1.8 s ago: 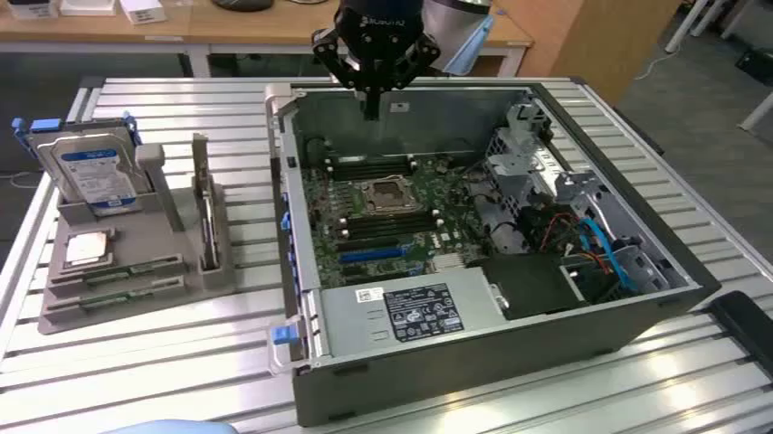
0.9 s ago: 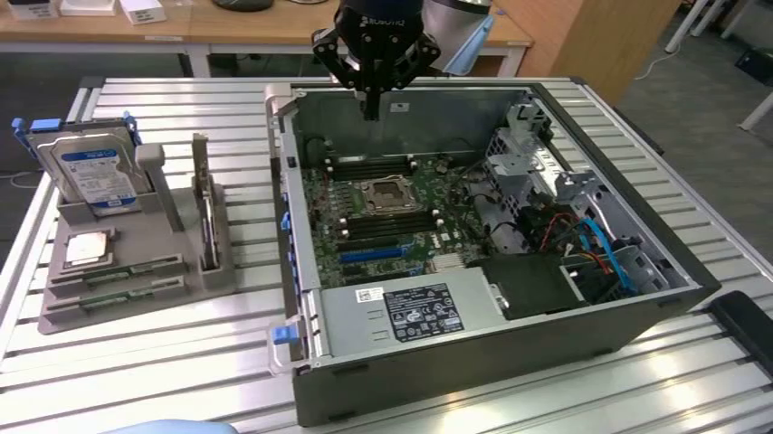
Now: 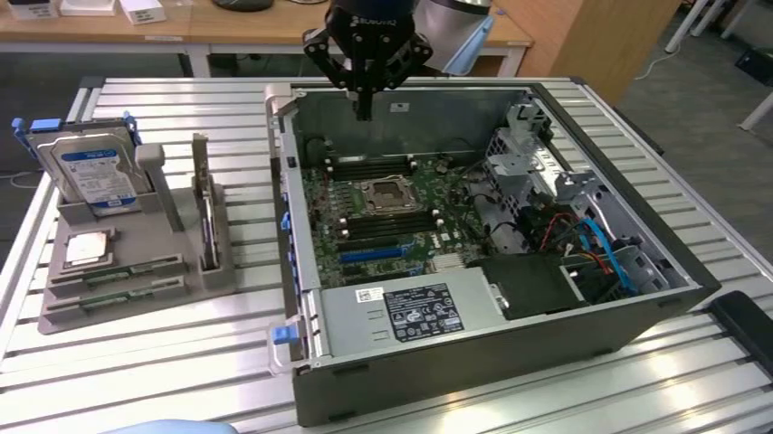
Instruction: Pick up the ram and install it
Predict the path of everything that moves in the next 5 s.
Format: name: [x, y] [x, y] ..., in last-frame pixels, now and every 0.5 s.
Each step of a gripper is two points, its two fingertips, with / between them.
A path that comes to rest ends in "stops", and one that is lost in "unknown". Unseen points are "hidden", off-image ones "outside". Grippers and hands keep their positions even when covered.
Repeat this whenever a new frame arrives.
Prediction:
gripper: [365, 117]/[365, 117] [348, 118]/[348, 118] [328, 119]/[328, 119] [308, 120]/[308, 120] [287, 121]/[287, 121] [266, 122]/[265, 122] [243, 123]/[243, 123] [221, 124]/[220, 124] [197, 125]/[197, 125] [173, 126]/[173, 126] [148, 127]/[148, 127]

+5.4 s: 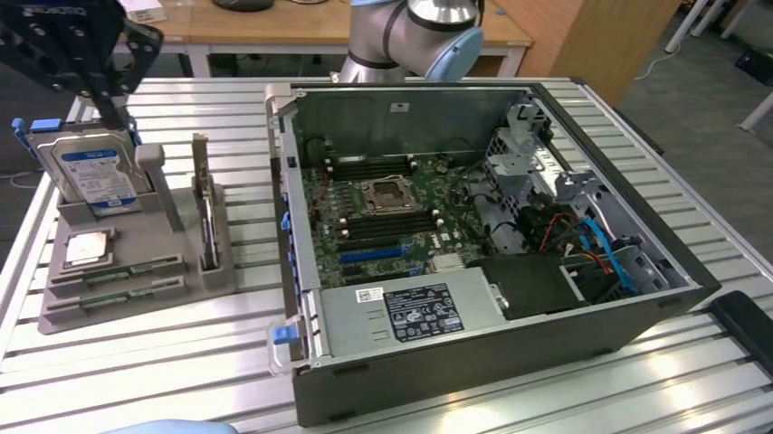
gripper: [128, 128]/[127, 128] [101, 129]/[101, 129] [74, 130]/[74, 130] [62, 130]/[62, 130] [62, 130]/[62, 130] [62, 130]/[62, 130] [66, 130]/[59, 130] [74, 130]/[50, 130] [78, 131]/[47, 132] [82, 138]/[51, 138] [86, 145]/[55, 146]

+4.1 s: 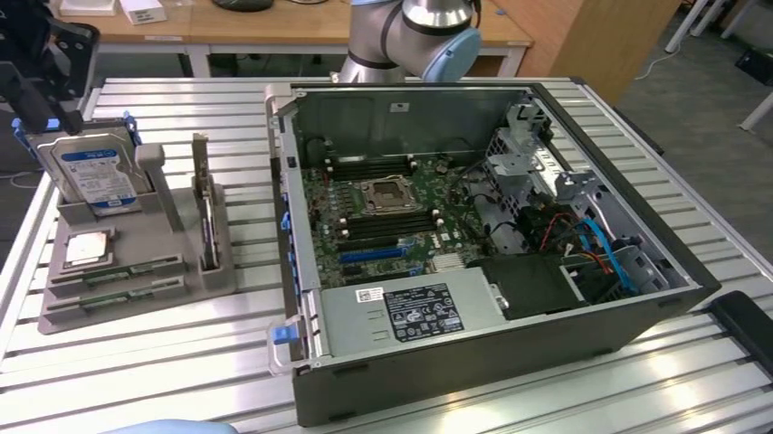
gripper: [79, 132]/[47, 133] [83, 139]/[52, 140] [87, 146]/[56, 147] [90, 153]/[61, 154] [94, 160]/[65, 161] [98, 167]/[69, 167] [101, 173]/[73, 174] [104, 179]/[77, 180] [108, 185]/[80, 186] [111, 191]/[84, 192] [114, 196]/[87, 197]

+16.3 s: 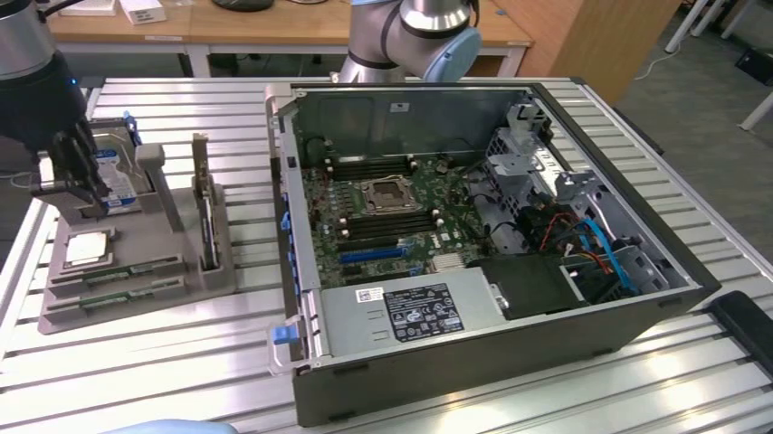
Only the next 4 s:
gripper: [102, 200]/[101, 217] [102, 200]/[101, 217] [101, 204]/[99, 222] [98, 215]/[96, 234] [94, 226]/[93, 245] [91, 236]/[89, 255] [89, 241]/[87, 261] [90, 243]/[88, 263] [93, 247]/[91, 267]

